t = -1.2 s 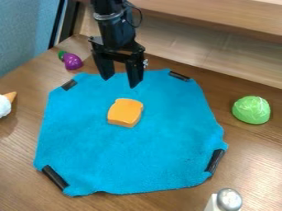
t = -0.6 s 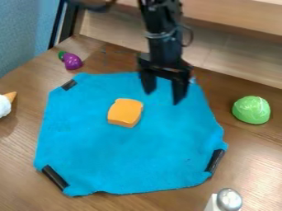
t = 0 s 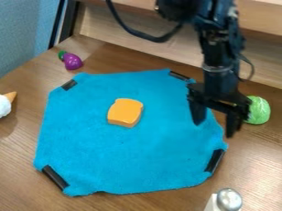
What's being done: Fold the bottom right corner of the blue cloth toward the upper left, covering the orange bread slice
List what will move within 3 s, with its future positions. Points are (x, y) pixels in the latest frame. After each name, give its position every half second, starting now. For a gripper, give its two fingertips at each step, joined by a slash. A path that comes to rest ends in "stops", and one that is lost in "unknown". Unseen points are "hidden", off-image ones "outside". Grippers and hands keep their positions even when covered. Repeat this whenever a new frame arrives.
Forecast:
blue cloth: (128, 132) (128, 132) (126, 132) (125, 133) (124, 133) (112, 127) (100, 122)
black robot gripper: (197, 125)/(229, 137) (206, 145)/(239, 161) (204, 152)/(228, 163) (203, 158)/(218, 165) (201, 165)/(208, 167) (153, 128)/(159, 130) (106, 92)/(111, 93)

